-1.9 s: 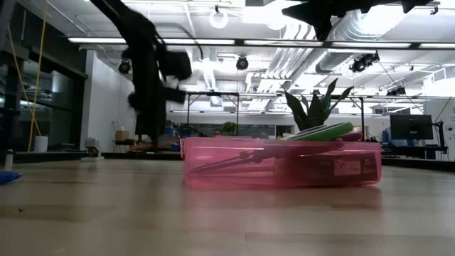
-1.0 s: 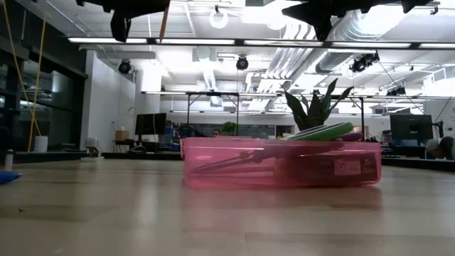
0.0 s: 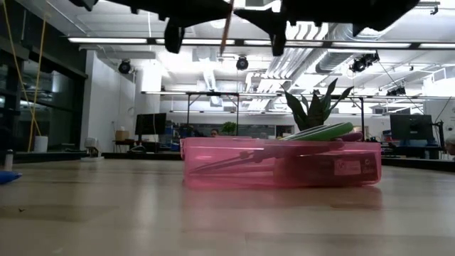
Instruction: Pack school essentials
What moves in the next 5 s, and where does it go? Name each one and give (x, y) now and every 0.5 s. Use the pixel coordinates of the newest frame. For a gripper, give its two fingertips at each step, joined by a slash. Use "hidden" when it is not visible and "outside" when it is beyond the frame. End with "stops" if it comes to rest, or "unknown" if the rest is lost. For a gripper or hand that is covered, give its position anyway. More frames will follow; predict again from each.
pink translucent pencil case: (282, 162) (282, 162) (282, 162) (282, 162) (282, 162) (289, 162) (297, 163) (302, 163) stops
green-handled scissors: (290, 144) (290, 144) (290, 144) (290, 144) (290, 144) (297, 144) (303, 144) (307, 144) stops
purple-handled scissors: (300, 149) (300, 149) (300, 149) (300, 149) (300, 149) (307, 149) (315, 149) (319, 149) stops
orange pencil: (230, 16) (233, 13) (255, 14) (265, 20) (248, 91) (259, 118) (271, 145) (277, 161) stops
robot's left gripper: (233, 15)/(233, 14) (238, 14)/(238, 14) (217, 14)/(219, 4) outside outside outside outside outside outside outside outside
robot's right gripper: outside/(232, 10) outside outside outside (228, 83)/(228, 83) (239, 108)/(239, 108) (256, 117)/(255, 118) (267, 117)/(262, 121) (316, 103)/(309, 110) outside/(280, 11) outside/(280, 3)

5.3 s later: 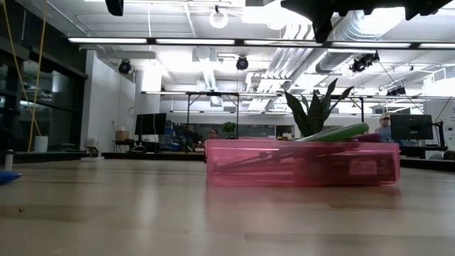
blue pen: (7, 177) (7, 177) (7, 177) (7, 177) (36, 132) (80, 73) (144, 8) hidden hidden (213, 5) (230, 10)
robot's left gripper: outside (120, 23)/outside outside/(15, 118) outside outside (115, 71)/(115, 71) outside outside outside outside outside
robot's right gripper: outside/(280, 3) outside/(280, 3) outside/(280, 4) outside/(281, 8) outside/(281, 10) outside/(281, 10) outside/(281, 10) outside/(281, 9) outside/(279, 2) outside outside

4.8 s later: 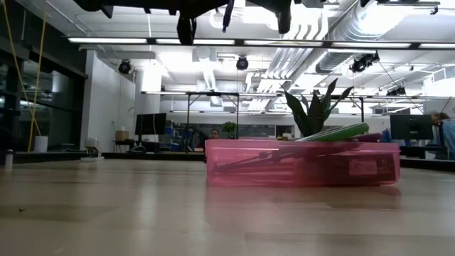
blue pen: (230, 9) (232, 11) (237, 15) (263, 14) (295, 11) (287, 15) (282, 78) (280, 125) (281, 130) hidden hidden
robot's left gripper: outside outside (243, 9)/(243, 9) (236, 9)/outside outside outside outside outside outside outside outside
robot's right gripper: outside outside outside outside outside outside (259, 84)/(259, 85) (268, 128)/(268, 128) (269, 126)/(268, 129) (308, 84)/(303, 91) (283, 7)/(281, 24)

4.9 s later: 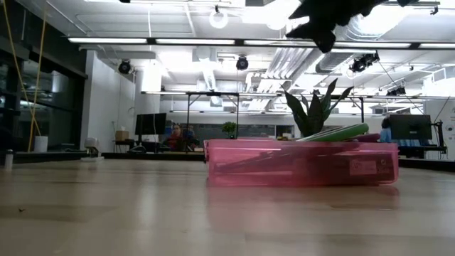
orange pencil with eraser cap: hidden hidden hidden hidden hidden hidden hidden hidden (425, 98) (374, 70) (311, 35)
robot's right gripper: (288, 22)/(286, 37) outside outside outside/(368, 13) outside outside outside outside outside (293, 5)/(293, 5) outside

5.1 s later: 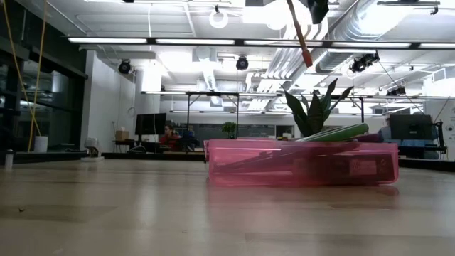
pink translucent pencil case: (301, 163) (301, 163) (301, 163) (313, 162) (316, 162) (316, 162) (316, 162) (316, 162) (320, 162) (323, 162) (324, 163)
green-handled scissors: (307, 144) (307, 144) (307, 144) (320, 144) (322, 144) (322, 144) (322, 144) (324, 144) (331, 144) (338, 143) (341, 144)
purple-handled scissors: (319, 149) (319, 149) (319, 149) (331, 149) (333, 149) (333, 149) (333, 149) (335, 149) (341, 148) (347, 148) (349, 149)
orange pencil with eraser cap: (298, 28) (289, 44) (275, 108) (278, 118) hidden hidden hidden hidden hidden hidden hidden
robot's right gripper: outside (267, 1)/(267, 1) (252, 92)/(252, 92) (262, 113)/(262, 113) (265, 113)/(263, 114) (298, 98)/(291, 103) (270, 87)/(270, 92) (223, 132)/(223, 132) (226, 140)/(226, 140) (234, 143)/(234, 143) (233, 135)/(233, 135)

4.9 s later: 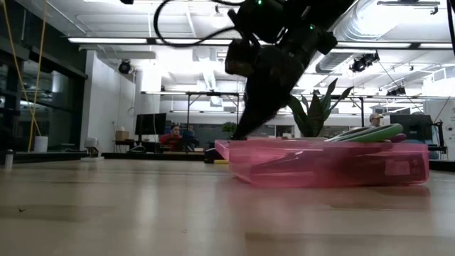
pink translucent pencil case: (324, 163) (324, 163) (330, 164) (353, 164) (363, 164) (374, 164) (381, 164) stops
green-handled scissors: (341, 144) (341, 144) (350, 144) (385, 146) (398, 146) (412, 147) (421, 147) stops
robot's right gripper: (236, 139)/(236, 139) (238, 138)/(238, 138) (247, 140)/(247, 140) (283, 132)/(283, 132) (263, 118)/(263, 118) (287, 151)/(287, 151) (319, 131)/(319, 131) (363, 110)/(362, 111) (368, 139)/(348, 139) (352, 143)/(346, 143) (363, 149)/(347, 149)

